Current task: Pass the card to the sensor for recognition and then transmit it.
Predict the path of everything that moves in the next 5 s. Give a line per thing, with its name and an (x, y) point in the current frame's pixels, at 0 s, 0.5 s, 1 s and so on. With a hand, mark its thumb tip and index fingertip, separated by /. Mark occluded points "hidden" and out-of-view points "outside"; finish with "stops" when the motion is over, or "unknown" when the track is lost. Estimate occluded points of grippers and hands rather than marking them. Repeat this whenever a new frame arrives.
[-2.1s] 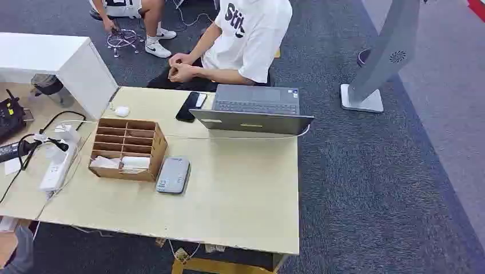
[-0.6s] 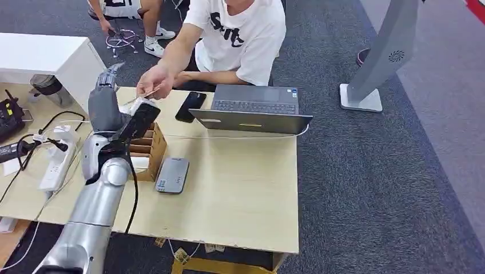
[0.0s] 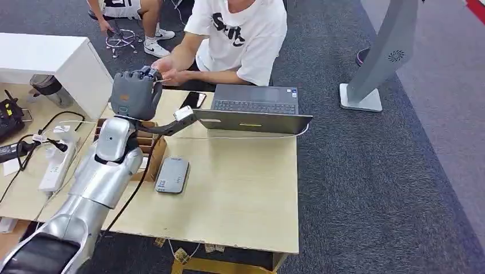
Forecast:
gold patterned card: (160, 81) hidden hidden (156, 158) (161, 156) (171, 165) (173, 167) (169, 143) (159, 84) (158, 83) (160, 97)
grey robot hand: (160, 83)/(157, 73) (172, 118)/(173, 109) (167, 156)/(167, 148) (157, 160)/(155, 152) (164, 158)/(163, 150) (171, 167)/(172, 159) (173, 169)/(174, 160) (167, 146)/(167, 136) (152, 87)/(148, 78) (141, 90)/(141, 77) (131, 108)/(137, 92)
human hand on the left: (162, 76)/(152, 75) (155, 91)/(149, 92) (158, 90)/(153, 93) (158, 91)/(154, 94) (158, 91)/(154, 94) (158, 91)/(154, 94) (158, 91)/(154, 94) (158, 86)/(153, 89) (153, 74)/(145, 75) (153, 81)/(145, 83) (154, 93)/(147, 96)

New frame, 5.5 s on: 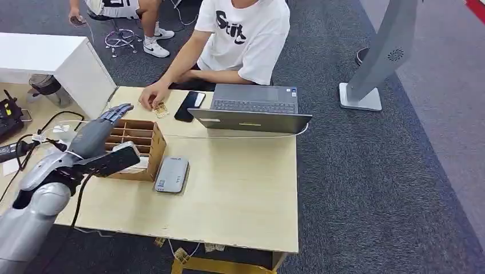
grey robot hand: (121, 126)/(133, 106) (105, 148)/(116, 127) (112, 155)/(122, 135) (117, 154)/(127, 134) (118, 157)/(128, 137) (119, 159)/(129, 140) (121, 161)/(131, 142) (122, 161)/(132, 143) (123, 159)/(131, 143) (124, 155)/(128, 142) (125, 151)/(125, 142)

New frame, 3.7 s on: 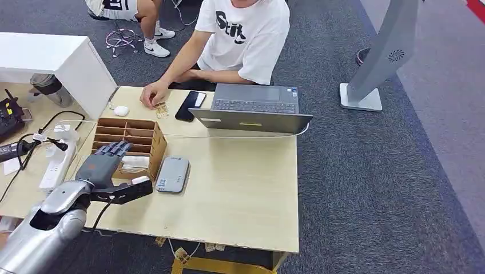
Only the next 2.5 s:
brown card: hidden hidden hidden (131, 150) (85, 62) (88, 38)
grey robot hand: (122, 161)/(133, 143) (123, 157)/(130, 143) (124, 154)/(127, 142) (125, 150)/(124, 142) (77, 63)/(71, 52) (84, 42)/(77, 31)
human hand on the left: (154, 103)/(150, 107) (152, 101)/(148, 105) (150, 100)/(145, 103) (149, 98)/(142, 101) (92, 63)/(85, 72) (96, 37)/(80, 48)

